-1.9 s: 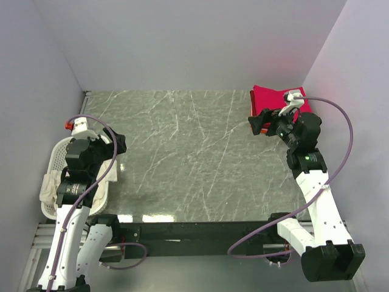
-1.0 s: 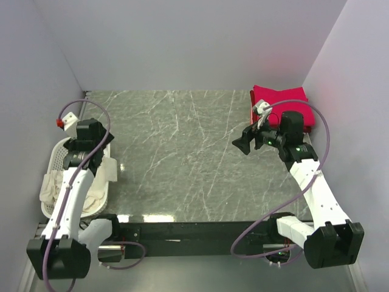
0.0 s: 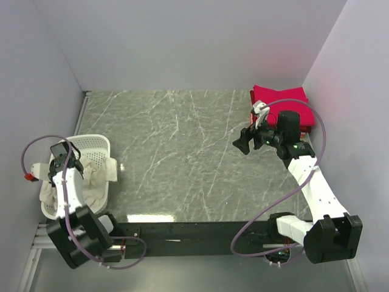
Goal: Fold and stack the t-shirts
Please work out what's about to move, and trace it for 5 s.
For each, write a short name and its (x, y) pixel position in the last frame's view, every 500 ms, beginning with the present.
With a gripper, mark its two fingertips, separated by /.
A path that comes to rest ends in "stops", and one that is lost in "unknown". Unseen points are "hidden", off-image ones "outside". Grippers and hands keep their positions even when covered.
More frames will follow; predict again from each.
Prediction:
cream t-shirt: (79, 184) (90, 131) (110, 79) (144, 113) (177, 154) (180, 155) (181, 155) (181, 155) (189, 136) (191, 134) (200, 137)
robot's left gripper: (73, 179)/(73, 179) (67, 109)/(67, 109) (94, 30)/(94, 30) (153, 51)/(153, 51) (150, 124)/(165, 119) (176, 156)/(188, 160) (182, 157)/(192, 161) (182, 155)/(182, 155) (134, 115)/(134, 115) (114, 124)/(114, 124) (135, 152)/(135, 152)
robot's right gripper: (233, 142)/(246, 131) (233, 142)/(246, 131) (234, 143)/(247, 131) (235, 142)/(249, 131) (231, 154)/(240, 142) (206, 169)/(211, 161) (197, 170)/(203, 166) (198, 171)/(198, 171) (222, 116)/(222, 116) (247, 96)/(247, 96) (234, 82)/(246, 75)

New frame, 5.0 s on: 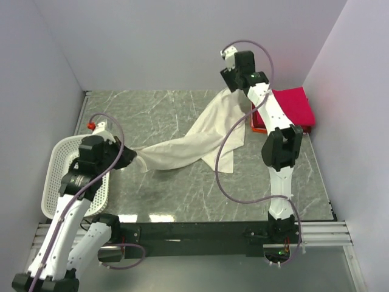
cream t-shirt: (201, 137) (198, 137) (198, 137) (197, 135) (180, 98) (185, 103) (196, 159) (198, 161) stops
robot's left gripper: (136, 153)/(136, 153) (143, 152)/(143, 152) (143, 152)/(143, 152) (140, 146)/(140, 146) (112, 52)/(112, 52) (127, 108)/(127, 108) (134, 159)/(145, 157) (149, 143)/(159, 139) (163, 124)/(170, 121) (157, 136)/(164, 133) (149, 142)/(155, 138)
robot's right gripper: (233, 85)/(246, 77) (224, 171)/(225, 156) (219, 174)/(221, 161) (223, 159)/(223, 159) (232, 34)/(232, 34) (268, 107)/(268, 107) (256, 188)/(261, 172) (243, 145)/(249, 140) (234, 120)/(239, 118) (234, 128)/(239, 125) (238, 122)/(238, 122)

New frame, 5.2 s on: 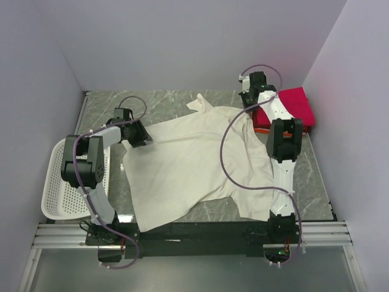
cream t-shirt: (197, 164) (195, 165) (195, 165) (195, 165) (195, 165) (195, 166) (192, 171) stops
robot's left gripper: (145, 144)/(151, 139) (131, 147)/(137, 142) (133, 136)/(140, 131) (136, 133)/(144, 129) (134, 139)/(143, 137) stops
robot's right gripper: (246, 112)/(246, 112) (247, 118)/(247, 118) (232, 118)/(239, 114) (219, 113)/(226, 108) (224, 116)/(226, 114) (227, 114)/(227, 114) (218, 137)/(218, 137) (224, 134)/(230, 130) (216, 145)/(221, 143) (213, 142)/(218, 140) (211, 145)/(216, 143)

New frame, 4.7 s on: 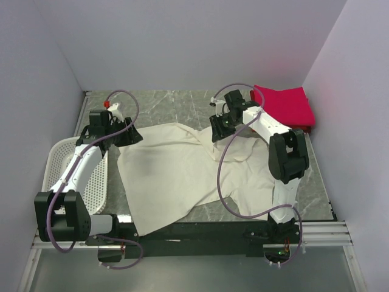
robot's left gripper: (134, 139)/(142, 138) (133, 139)/(141, 137) (133, 138)/(141, 137) (132, 137)/(141, 136) (132, 137)/(141, 136) (132, 137)/(141, 136) (132, 137)/(141, 136) (134, 137)/(143, 136) (134, 137)/(143, 136) (132, 136)/(141, 135) (122, 129)/(133, 128)
robot's right gripper: (213, 142)/(218, 140) (213, 145)/(213, 145) (206, 149)/(206, 149) (208, 171)/(211, 164) (211, 146)/(217, 143) (213, 151)/(213, 151) (215, 184)/(216, 175) (203, 172)/(206, 166) (201, 181)/(204, 175) (191, 155)/(191, 155) (174, 166)/(176, 159)

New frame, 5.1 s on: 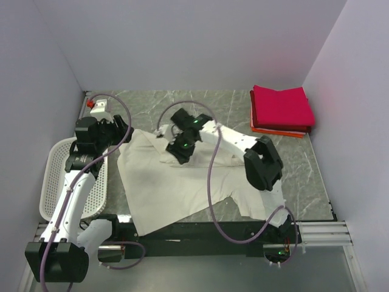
cream t-shirt: (188, 178) (188, 178) (189, 178) (190, 178) (196, 177) (197, 177) (197, 177) (197, 177) (197, 177) (197, 175) (198, 173)
robot's left gripper: (123, 129)/(133, 128) (124, 130)/(134, 129) (124, 131)/(134, 130) (124, 131)/(135, 131) (125, 131)/(135, 130) (125, 131)/(135, 130) (125, 131)/(135, 130) (125, 131)/(135, 130) (125, 131)/(135, 130) (134, 132)/(142, 130) (135, 130)/(140, 128)
robot's right gripper: (180, 163)/(183, 156) (183, 118)/(187, 115) (193, 135)/(198, 133) (202, 144)/(202, 144) (223, 149)/(223, 149) (208, 122)/(214, 120) (199, 131)/(204, 128) (197, 133)/(202, 130) (199, 134)/(199, 134) (216, 122)/(216, 122) (220, 117)/(220, 117)

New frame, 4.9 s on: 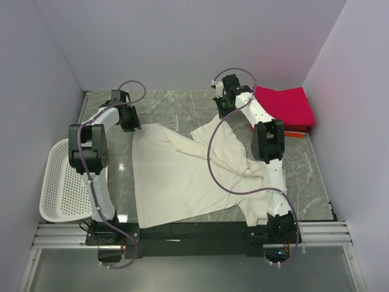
cream t-shirt: (198, 173) (198, 173) (198, 173) (198, 171) (173, 123) (198, 99) (208, 144) (199, 159) (189, 153) (183, 144) (187, 107)
robot's left gripper: (136, 130)/(141, 128) (132, 128)/(138, 126) (136, 127)/(137, 127) (136, 127)/(136, 127) (98, 64)/(98, 64) (51, 68)/(51, 68) (90, 96)/(90, 96) (119, 121)/(119, 121) (115, 112)/(115, 112) (104, 109)/(104, 109) (88, 65)/(88, 65)
robot's right gripper: (221, 118)/(221, 118) (220, 117)/(220, 117) (219, 117)/(219, 117) (221, 103)/(221, 103) (236, 63)/(236, 63) (311, 39)/(311, 39) (315, 33)/(315, 33) (222, 76)/(222, 76) (221, 79)/(221, 79) (223, 65)/(223, 65) (255, 36)/(255, 36)

